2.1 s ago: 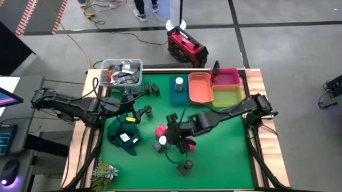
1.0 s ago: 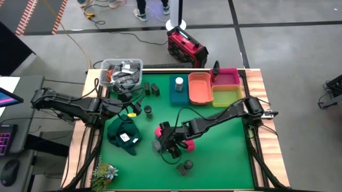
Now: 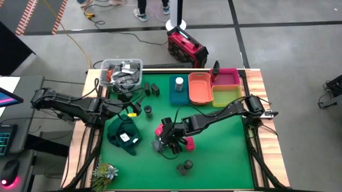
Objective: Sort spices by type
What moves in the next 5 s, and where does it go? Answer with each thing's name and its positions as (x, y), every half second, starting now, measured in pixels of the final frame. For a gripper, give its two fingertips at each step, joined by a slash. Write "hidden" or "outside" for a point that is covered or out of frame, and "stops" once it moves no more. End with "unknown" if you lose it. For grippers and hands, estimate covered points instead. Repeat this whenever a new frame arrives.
white-capped spice shaker: hidden hidden hidden (173, 101) hidden (181, 94) stops
robot's right gripper: (164, 146)/(160, 136) (164, 146)/(161, 136) (164, 145)/(161, 136) (170, 121)/(170, 112) (176, 93)/(178, 85) (178, 94)/(180, 86) (178, 96)/(181, 88) (180, 95)/(182, 87) (185, 120)/(185, 110) (191, 143)/(189, 133) (192, 170)/(186, 159)

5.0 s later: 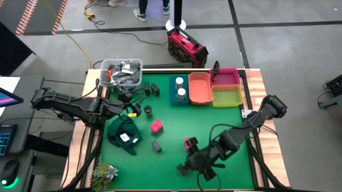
black-capped spice shaker: (188, 165) hidden hidden hidden hidden hidden (191, 155) (203, 115) (212, 93) (220, 81) (222, 78)
robot's right gripper: (192, 170)/(186, 159) (190, 172)/(185, 162) (192, 171)/(185, 162) (192, 170)/(186, 161) (191, 169)/(184, 160) (193, 166)/(187, 159) (206, 155)/(202, 147) (210, 123)/(208, 115) (218, 82)/(223, 74) (223, 71)/(229, 66) (221, 78)/(226, 74)

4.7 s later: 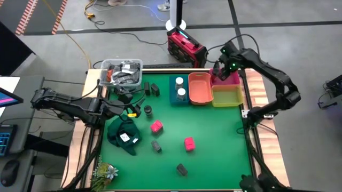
robot's left gripper: (136, 88)/(145, 98) (136, 88)/(145, 98) (137, 89)/(145, 99) (137, 89)/(146, 98) (137, 89)/(146, 98) (138, 90)/(146, 100) (150, 97)/(155, 108) (149, 103)/(154, 113) (148, 106)/(151, 114) (155, 100)/(157, 106) (167, 86)/(170, 93)
robot's right gripper: (223, 73)/(229, 69) (220, 79)/(226, 74) (220, 79)/(227, 72) (222, 69)/(230, 62) (222, 70)/(229, 63) (215, 79)/(222, 71) (208, 102)/(212, 92) (202, 114)/(206, 102) (201, 113)/(205, 102) (201, 112)/(206, 101) (202, 109)/(206, 98)

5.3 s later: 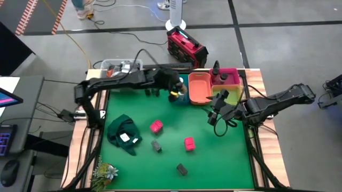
black-capped spice shaker: (182, 89) (188, 87) (193, 85) (194, 94) (194, 96) (196, 93) (200, 94) (206, 97) (198, 97) (191, 100) (191, 100)
robot's left gripper: (181, 81)/(183, 88) (197, 75)/(199, 82) (197, 79)/(197, 87) (195, 88)/(194, 96) (197, 91)/(195, 99) (196, 87)/(194, 97) (188, 82)/(188, 95) (190, 90)/(191, 101) (195, 96)/(196, 108) (195, 97)/(196, 109) (195, 99)/(196, 107)
robot's right gripper: (202, 108)/(206, 98) (204, 111)/(208, 100) (203, 109)/(209, 98) (197, 102)/(203, 91) (191, 101)/(197, 90) (192, 98)/(195, 92) (197, 94)/(201, 88) (201, 101)/(205, 95) (192, 100)/(196, 93) (186, 104)/(189, 97) (185, 106)/(189, 97)

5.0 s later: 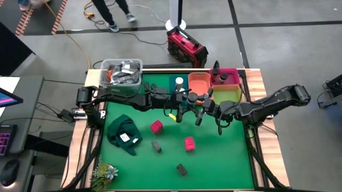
black-capped spice shaker: (191, 100) (193, 99) (193, 99) (193, 100) (193, 101) (195, 99) (198, 97) (206, 91) (215, 85) (213, 85) (211, 84)
robot's left gripper: (195, 99)/(196, 107) (195, 99)/(196, 107) (195, 100)/(196, 107) (195, 101)/(195, 108) (195, 101)/(195, 109) (194, 101)/(195, 108) (192, 95)/(194, 106) (182, 89)/(186, 100) (175, 93)/(179, 102) (173, 93)/(176, 103) (172, 94)/(175, 104)
robot's right gripper: (185, 106)/(189, 97) (187, 105)/(191, 95) (186, 108)/(190, 97) (185, 107)/(189, 92) (186, 104)/(190, 92) (187, 103)/(190, 93) (188, 102)/(192, 93) (204, 82)/(210, 76) (213, 74)/(220, 70) (212, 74)/(219, 70) (209, 74)/(215, 71)

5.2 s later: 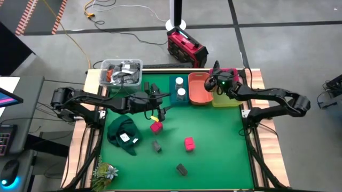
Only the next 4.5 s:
black-capped spice shaker: (211, 84) (213, 83) (216, 82) stops
robot's left gripper: (172, 95)/(175, 105) (172, 95)/(175, 105) (171, 97)/(174, 107) (161, 99)/(163, 108) (156, 111)/(157, 119) (155, 121)/(158, 129) (157, 120)/(161, 128) (156, 117)/(161, 127) (156, 119)/(161, 129) (156, 123)/(159, 131)
robot's right gripper: (209, 76)/(215, 72) (209, 78)/(216, 74) (209, 77)/(216, 72) (199, 100)/(202, 92) stops

